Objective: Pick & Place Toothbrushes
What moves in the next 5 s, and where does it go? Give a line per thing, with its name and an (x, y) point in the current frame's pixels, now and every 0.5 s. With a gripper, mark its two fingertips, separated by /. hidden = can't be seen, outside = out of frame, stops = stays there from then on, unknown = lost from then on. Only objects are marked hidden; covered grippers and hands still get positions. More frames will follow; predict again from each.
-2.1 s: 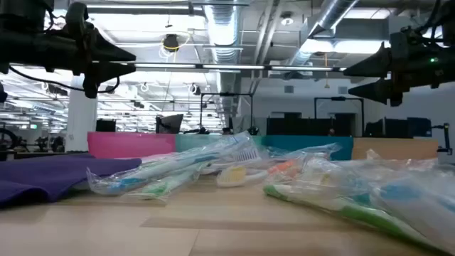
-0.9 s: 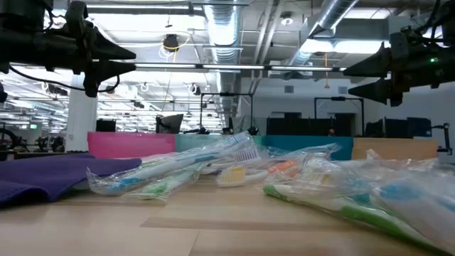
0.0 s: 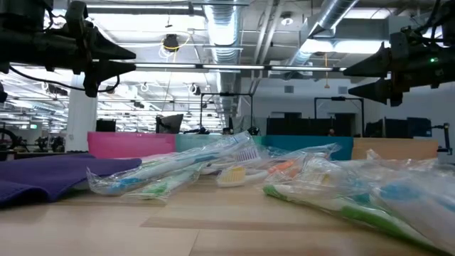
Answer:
robot's left gripper: (137, 69)/(137, 59) (137, 68)/(137, 59) (137, 54)/(137, 44) (129, 15)/(125, 2) (117, 0)/outside outside outside outside outside outside outside
robot's right gripper: (343, 74)/(348, 91) (343, 74)/(348, 91) (343, 74)/(348, 91) (343, 74)/(348, 91) (343, 76)/(348, 90) outside/(357, 35) outside/(367, 13) outside/(357, 19) outside outside outside

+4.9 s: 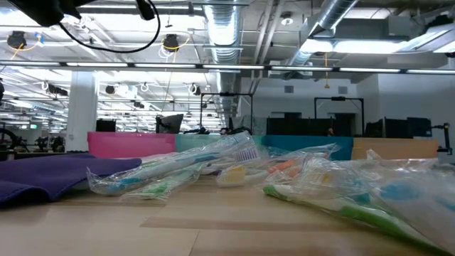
wrapped white and blue toothbrush: (378, 173) (378, 173) (378, 173) (378, 173) (378, 173) (378, 173) (378, 173) (378, 173) (378, 173) (378, 173) (379, 162)
robot's right gripper: outside outside/(426, 5) outside/(454, 34) (420, 65)/(452, 94) (396, 137)/(421, 143) (353, 161)/(368, 158) (354, 169)/(372, 165) (351, 160)/(373, 160) (357, 173)/(379, 171) (364, 178)/(383, 177) (373, 178)/(379, 178)

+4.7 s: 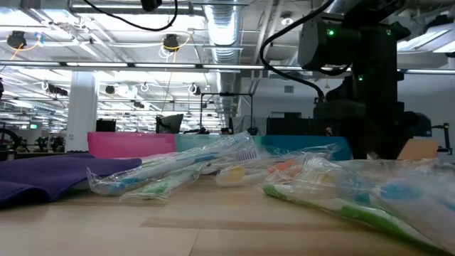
wrapped white and blue toothbrush: (378, 173) (380, 155) (375, 129) (355, 95) (331, 80) (313, 76) (306, 74) (296, 68) (278, 48) (265, 30) (249, 20)
robot's left gripper: outside outside outside outside outside outside outside (165, 55)/(169, 44) (186, 23)/(188, 12) (211, 21)/(212, 8) (224, 24)/(222, 6)
robot's right gripper: (366, 178)/(382, 178) (372, 170)/(374, 170) (369, 129)/(372, 129) (352, 98)/(354, 98) (313, 67)/(314, 68) (311, 76)/(311, 76) (304, 74)/(305, 75) (293, 66)/(294, 67) (274, 49)/(274, 50) (260, 27)/(261, 28) (244, 18)/(244, 19)

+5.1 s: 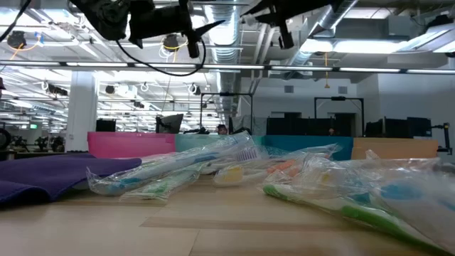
wrapped white and blue toothbrush: (246, 18) (241, 16) (230, 31) (226, 35) (223, 38) (223, 38) (224, 38) (225, 39) stops
robot's left gripper: (225, 21)/(221, 1) (221, 35)/(219, 17) (222, 44)/(222, 26) (222, 44)/(222, 25) (222, 41)/(222, 26) (222, 43)/(222, 29) (225, 54)/(226, 39) (226, 46)/(226, 31) (225, 43)/(225, 33) (225, 44)/(225, 33) (229, 44)/(229, 32)
robot's right gripper: (240, 20)/(241, 21) (237, 17)/(237, 18) (226, 30)/(227, 31) (217, 37)/(218, 38) (219, 37)/(219, 38) (218, 35)/(219, 36) (219, 38)/(220, 39) stops

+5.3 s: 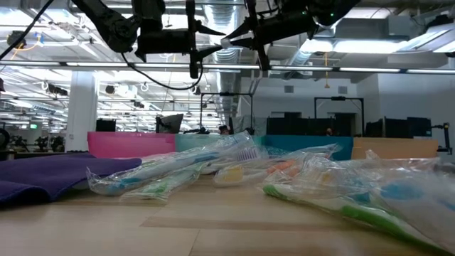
wrapped white and blue toothbrush: (226, 43) (225, 44) (224, 44) (199, 70) (173, 97) (139, 117) hidden hidden hidden hidden hidden
robot's left gripper: (227, 45)/(227, 35) (228, 43)/(228, 34) (228, 39)/(228, 38) (220, 50)/(220, 49) (196, 92)/(197, 91) (147, 118)/(148, 118) (145, 133)/(146, 133) (138, 138)/(139, 138) (135, 139)/(140, 138) (158, 122)/(162, 119) (177, 52)/(178, 46)
robot's right gripper: (221, 41)/(221, 42) (221, 41)/(222, 42) (221, 39)/(222, 43) (224, 16)/(229, 41) (230, 5)/(233, 31) (229, 8)/(234, 35) (229, 8)/(233, 35) (229, 12)/(234, 39) (229, 12)/(234, 39) (228, 2)/(231, 29) outside

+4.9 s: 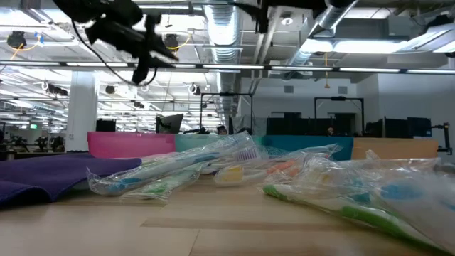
robot's left gripper: (177, 66)/(179, 60) (169, 3)/outside outside outside outside outside outside outside (223, 16)/(223, 7) (225, 9)/outside (226, 6)/outside
robot's right gripper: outside outside outside outside/(333, 18) (388, 10)/(398, 54) outside (427, 82)/(444, 118) (437, 97)/(436, 116) (435, 122)/(418, 137) (420, 144)/(398, 160) (413, 159)/(392, 169)

